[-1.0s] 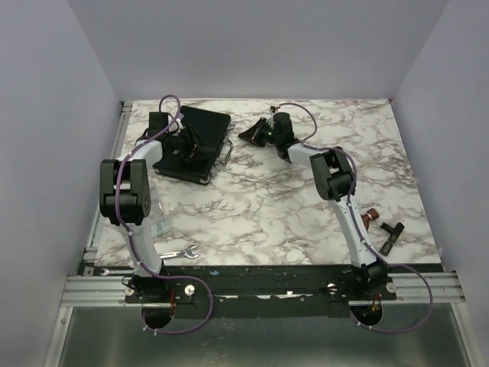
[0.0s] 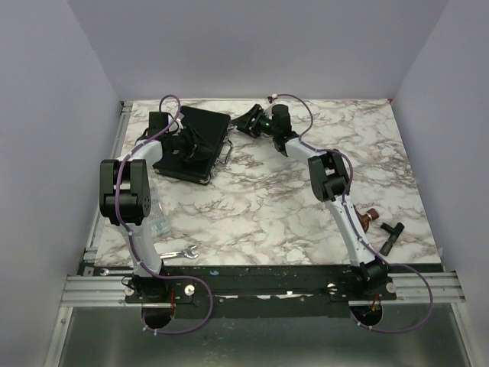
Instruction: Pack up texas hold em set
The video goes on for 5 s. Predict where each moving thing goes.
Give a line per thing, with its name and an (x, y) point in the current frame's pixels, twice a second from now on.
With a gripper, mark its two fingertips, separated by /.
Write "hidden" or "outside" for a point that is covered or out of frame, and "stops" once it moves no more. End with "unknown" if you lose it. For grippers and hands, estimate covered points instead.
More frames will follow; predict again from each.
robot's left gripper: (208, 155)/(213, 149) (208, 155)/(213, 149) (208, 155)/(213, 149) (208, 155)/(213, 149) (208, 155)/(213, 149) (208, 155)/(213, 149) (208, 155)/(213, 149) (208, 155)/(213, 149) (206, 155)/(212, 148) (204, 149)/(218, 143) (196, 149)/(218, 150)
robot's right gripper: (231, 123)/(236, 129) (236, 132)/(238, 135) (236, 133)/(237, 135) (236, 134)/(237, 136) (238, 145)/(242, 151) (224, 174)/(226, 176) (219, 173)/(219, 174) (215, 174)/(215, 174) (214, 176)/(214, 176) (229, 183)/(233, 184) (253, 184)/(264, 184)

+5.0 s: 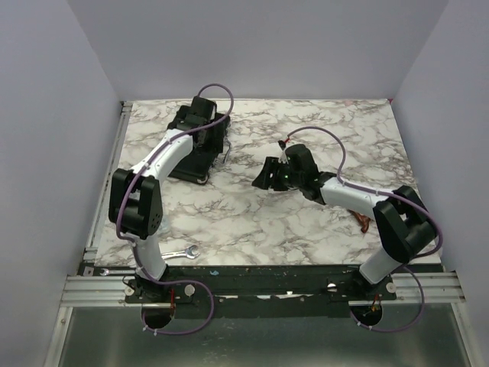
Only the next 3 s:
robot's left gripper: (196, 148)/(217, 150) (202, 142)/(223, 148) (198, 147)/(215, 154) (197, 146)/(214, 151) (199, 129)/(223, 130) (179, 137)/(206, 147) (154, 147)/(184, 162)
robot's right gripper: (253, 184)/(265, 184) (261, 190)/(273, 190) (260, 189)/(271, 189) (260, 190)/(271, 191) (279, 175)/(297, 176) (331, 153)/(359, 155) (372, 155)/(401, 158)

